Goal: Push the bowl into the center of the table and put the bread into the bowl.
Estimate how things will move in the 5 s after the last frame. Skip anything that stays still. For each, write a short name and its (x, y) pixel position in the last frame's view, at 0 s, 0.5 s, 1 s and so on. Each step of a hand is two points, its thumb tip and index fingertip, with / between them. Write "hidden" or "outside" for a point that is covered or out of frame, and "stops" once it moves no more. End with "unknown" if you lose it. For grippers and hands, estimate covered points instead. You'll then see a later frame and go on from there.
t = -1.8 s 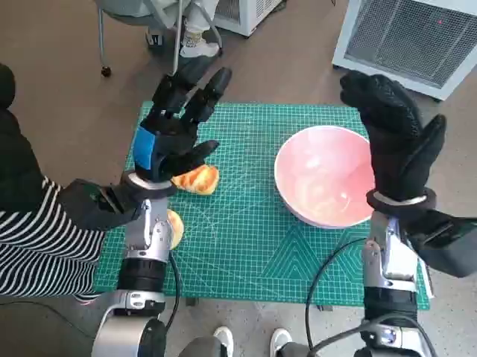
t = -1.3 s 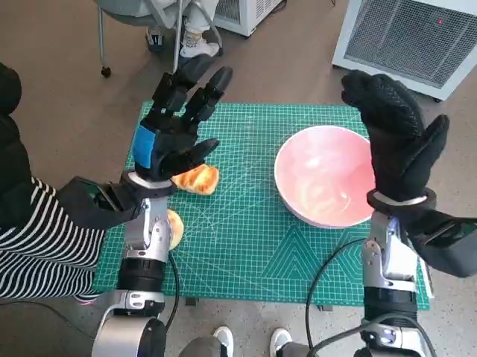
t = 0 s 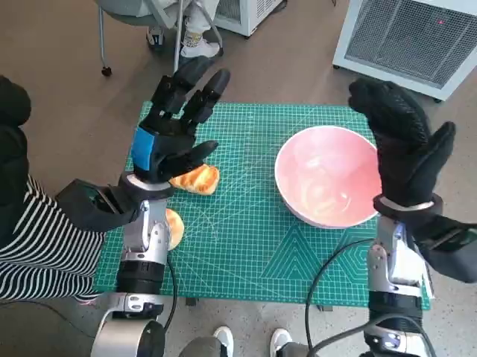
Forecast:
pink bowl: (332, 177) (332, 177) (332, 177) (332, 177) (332, 177) (331, 177) (322, 179) (306, 182) (292, 184) (285, 183) (284, 183)
left robot hand: (215, 144)/(206, 59) (215, 144)/(204, 58) (212, 142)/(199, 57) (210, 143)/(197, 59) (208, 143)/(192, 59) (206, 141)/(190, 58) (206, 142)/(190, 60) (205, 143)/(190, 62) (205, 144)/(191, 62) (205, 144)/(191, 62) (208, 144)/(194, 61)
right robot hand: (450, 125)/(356, 84) (464, 125)/(369, 84) (473, 134)/(431, 100) (476, 149)/(448, 124) (464, 153)/(429, 137) (440, 150)/(404, 139) (419, 145)/(383, 136) (400, 138)/(365, 130) (380, 133)/(347, 128) (372, 128)/(338, 124) (393, 124)/(342, 107)

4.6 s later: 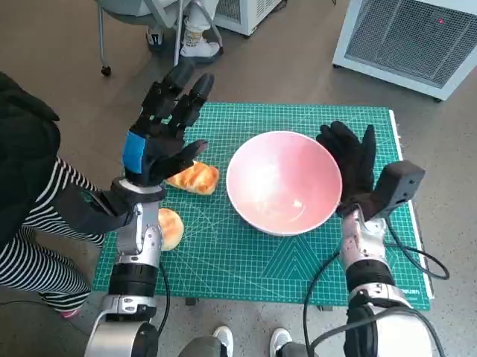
left robot hand: (205, 144)/(191, 62) (208, 144)/(195, 61) (212, 145)/(200, 59) (215, 146)/(206, 57) (208, 147)/(207, 57) (186, 144)/(207, 60) (179, 161)/(203, 90) (175, 172)/(203, 110) (177, 175)/(205, 120) (179, 182)/(204, 136) (180, 191)/(204, 150)
right robot hand: (370, 127)/(336, 123) (398, 123)/(343, 103) (426, 119)/(350, 83) (432, 126)/(344, 83) (429, 125)/(340, 84) (434, 128)/(344, 85) (436, 128)/(345, 84) stops

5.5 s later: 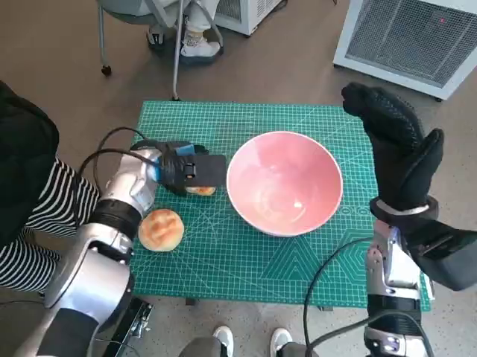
oblong striped bread: (191, 176) hidden (195, 176) (196, 155) (220, 142) (244, 128) (274, 159) (289, 179) (276, 190) stops
left robot hand: (184, 194)/(207, 154) (186, 193)/(208, 158) (188, 193)/(211, 161) (189, 170)/(211, 141) (206, 154)/(237, 123) (222, 139)/(264, 105) (252, 167)/(295, 140) (269, 187)/(309, 164) (259, 196)/(305, 158) (229, 195)/(278, 137) (168, 205)/(216, 137)
right robot hand: (438, 132)/(347, 88) (438, 135)/(348, 91) (438, 138)/(347, 94) (438, 138)/(349, 94) (440, 141)/(350, 96) (441, 144)/(352, 99) (445, 146)/(355, 100) (446, 148)/(356, 102) (448, 150)/(359, 103) (447, 152)/(359, 104) (443, 154)/(356, 106)

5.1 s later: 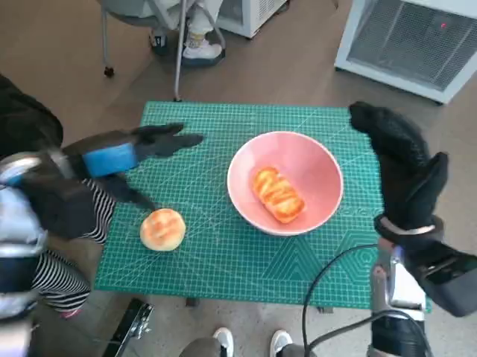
round bread bun: (161, 230) (161, 230) (161, 230) (162, 228) (164, 225) (167, 219) (171, 205) (192, 169) (238, 153) (266, 160) (284, 171)
left robot hand: (154, 208)/(202, 138) (137, 233)/(185, 167) (138, 252)/(186, 193) (144, 252)/(189, 202) (150, 244)/(191, 204) (156, 235)/(192, 204) (161, 221)/(194, 194) (180, 187)/(213, 157) (225, 171)/(259, 139) (251, 178)/(293, 147) (258, 186)/(305, 144)
right robot hand: (442, 155)/(355, 106) (442, 153)/(353, 106) (444, 151)/(354, 105) (445, 151)/(355, 105) (448, 153)/(356, 106) (450, 154)/(358, 107) (453, 153)/(361, 106) (453, 153)/(362, 106) (454, 154)/(367, 106) (459, 157)/(367, 108) (463, 159)/(369, 109)

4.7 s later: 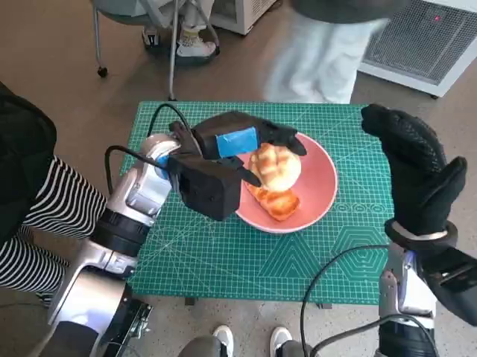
round bread bun: (275, 166) (290, 174) (299, 179) stops
left robot hand: (259, 184)/(305, 152) (257, 187)/(306, 138) (257, 181)/(300, 110) (258, 158)/(283, 62) (236, 146)/(245, 43) (216, 135)/(210, 27) (211, 133)/(202, 27) (209, 137)/(200, 33) (208, 139)/(202, 36) stops
right robot hand: (461, 159)/(367, 109) (464, 158)/(370, 108) (467, 154)/(371, 103) (470, 147)/(370, 93) (471, 122)/(368, 71) (471, 101)/(365, 53) (465, 99)/(360, 52) (461, 97)/(359, 51) (462, 95)/(359, 50) stops

